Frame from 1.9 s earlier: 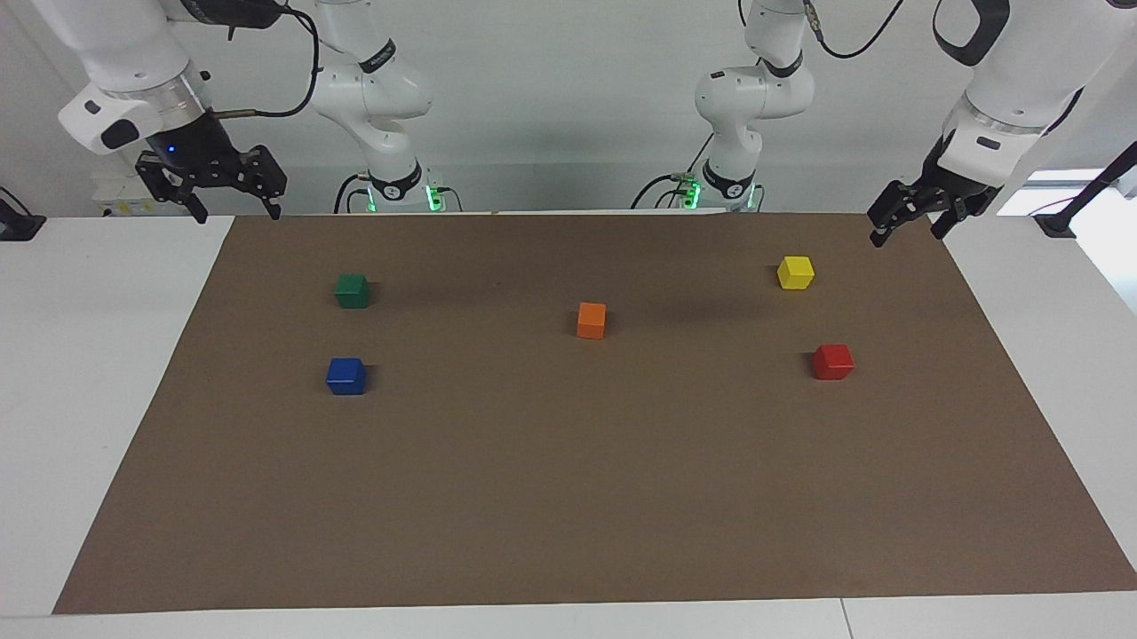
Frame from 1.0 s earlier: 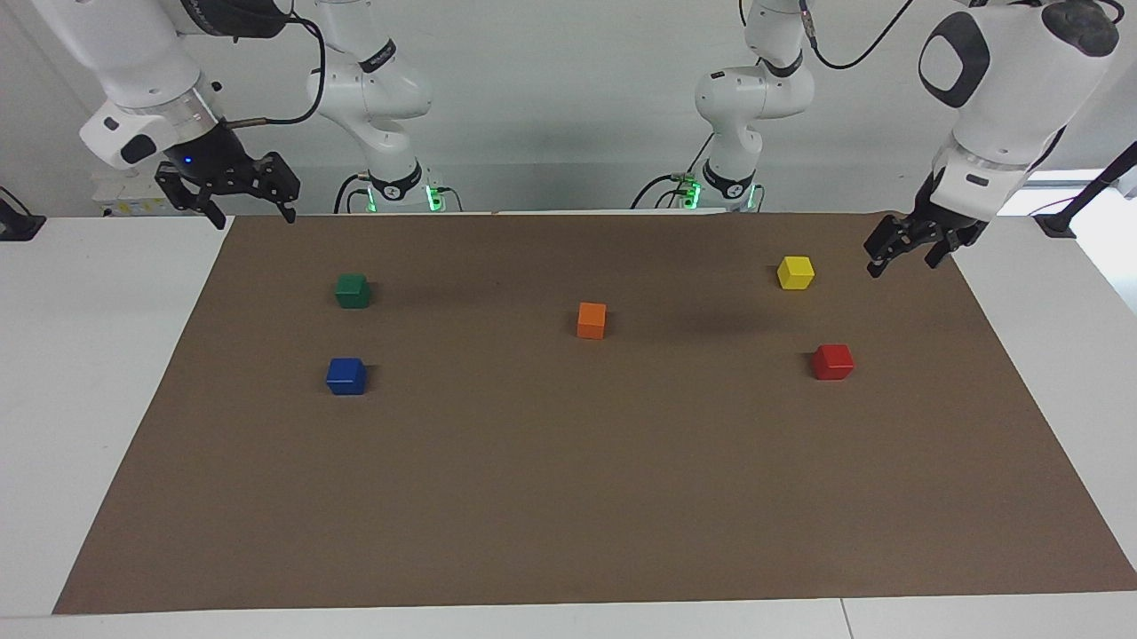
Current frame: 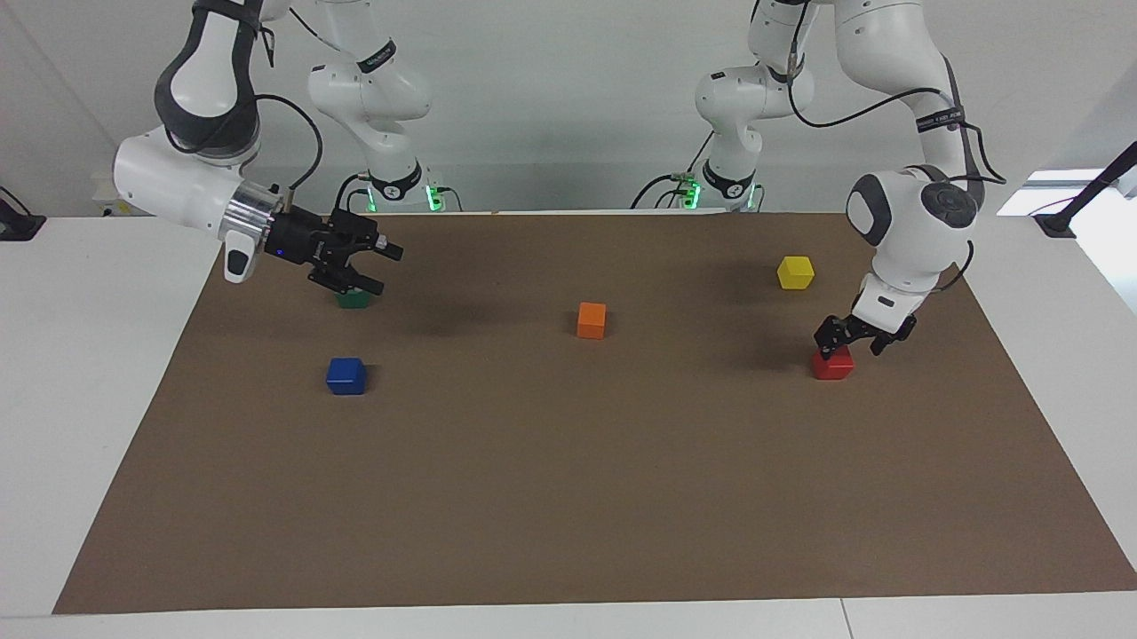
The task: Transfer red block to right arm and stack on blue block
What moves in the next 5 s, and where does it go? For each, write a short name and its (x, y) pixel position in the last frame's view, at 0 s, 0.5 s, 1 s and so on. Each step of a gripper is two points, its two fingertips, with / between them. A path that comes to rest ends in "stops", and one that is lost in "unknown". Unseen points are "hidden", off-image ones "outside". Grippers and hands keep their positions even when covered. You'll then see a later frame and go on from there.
red block: (833, 362) (834, 360) (838, 354) (834, 327) (771, 204) (689, 197) (646, 196) (638, 197) (639, 192) stops
robot's left gripper: (828, 358)/(875, 352) (818, 369)/(863, 364) (822, 368)/(848, 364) (818, 273)/(839, 259) (736, 212)/(745, 190) (676, 219)/(675, 193) (652, 217)/(647, 191) (638, 220)/(634, 195) (642, 213)/(637, 188) stops
robot's right gripper: (381, 289)/(400, 257) (478, 245)/(466, 204) (530, 203)/(492, 170) (569, 205)/(527, 179) (590, 217)/(553, 193) (621, 211)/(586, 189) (635, 210)/(603, 186) (654, 193)/(621, 169) (656, 202)/(631, 181) stops

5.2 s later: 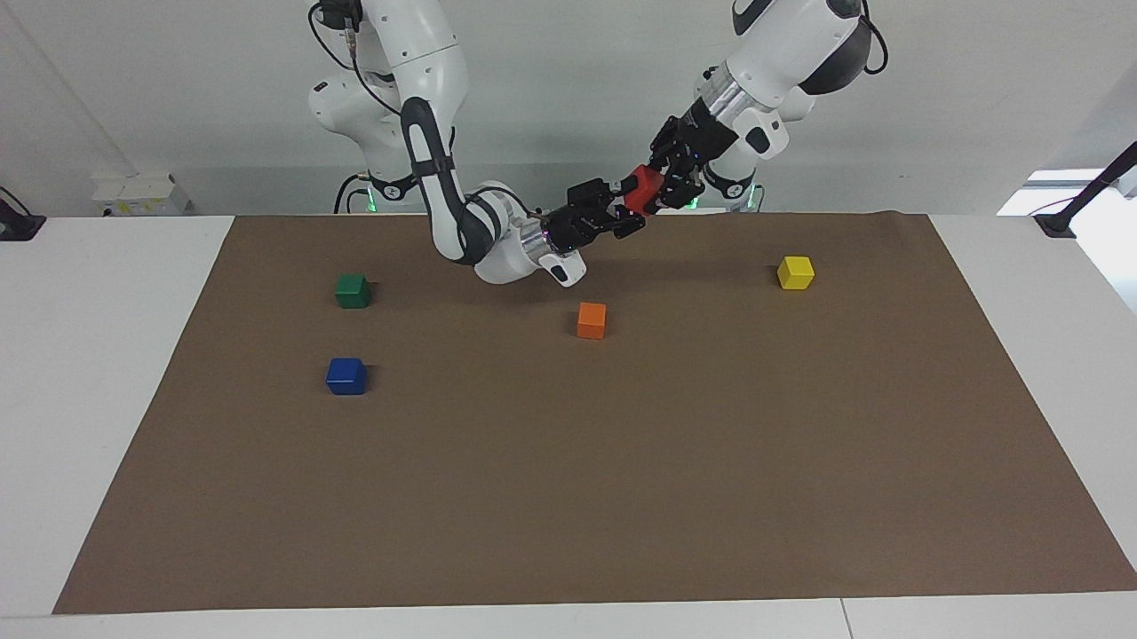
red block: (645, 188) (645, 193) (620, 202) (581, 159) (513, 150) (455, 170) (379, 193) (336, 236) (328, 296) (334, 340) (335, 361)
robot's left gripper: (651, 210)/(643, 175) (728, 215)/(714, 177) (828, 233)/(840, 206) (887, 235)/(926, 214) (919, 256)/(967, 235) (887, 247)/(938, 230) (869, 245)/(923, 233) stops
robot's right gripper: (656, 198)/(637, 182) (655, 199)/(636, 183) (632, 210)/(615, 194) (583, 164)/(573, 141) (509, 150)/(515, 125) (445, 177)/(467, 159) (360, 193)/(394, 188) (312, 225)/(347, 228) (314, 299)/(347, 303) (317, 344)/(349, 347) (321, 362)/(353, 364)

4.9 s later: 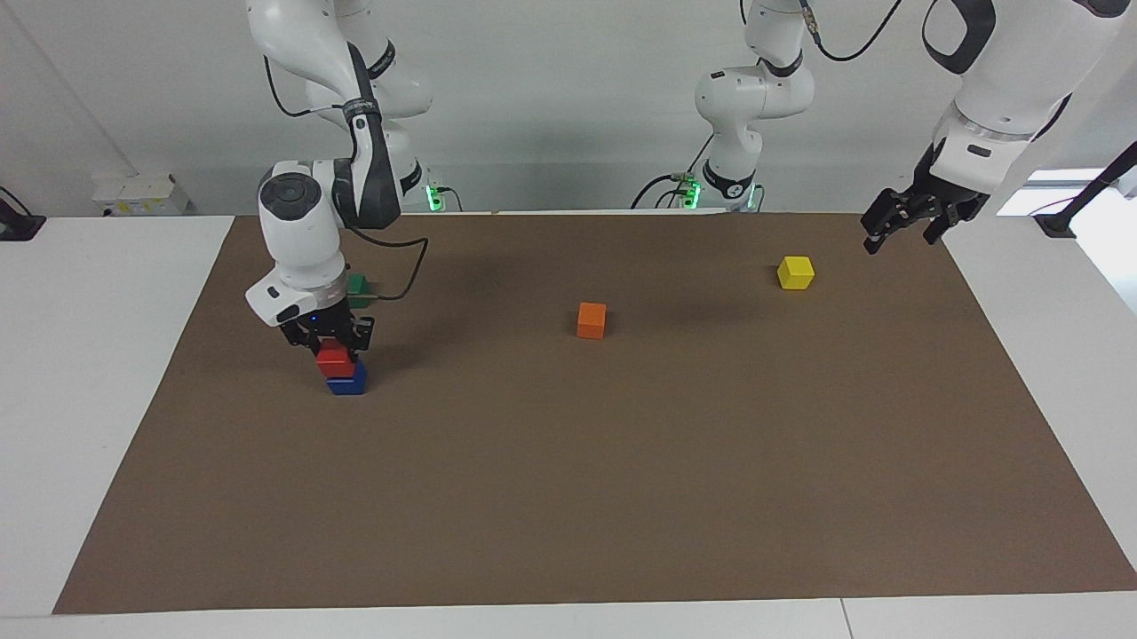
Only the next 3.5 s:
robot's right gripper: (320, 360)/(352, 362) (318, 366)/(350, 368) (316, 365)/(348, 369) (307, 356)/(358, 363) (256, 309)/(318, 307) (232, 242)/(298, 237) (214, 229)/(281, 224) (206, 233)/(273, 228)

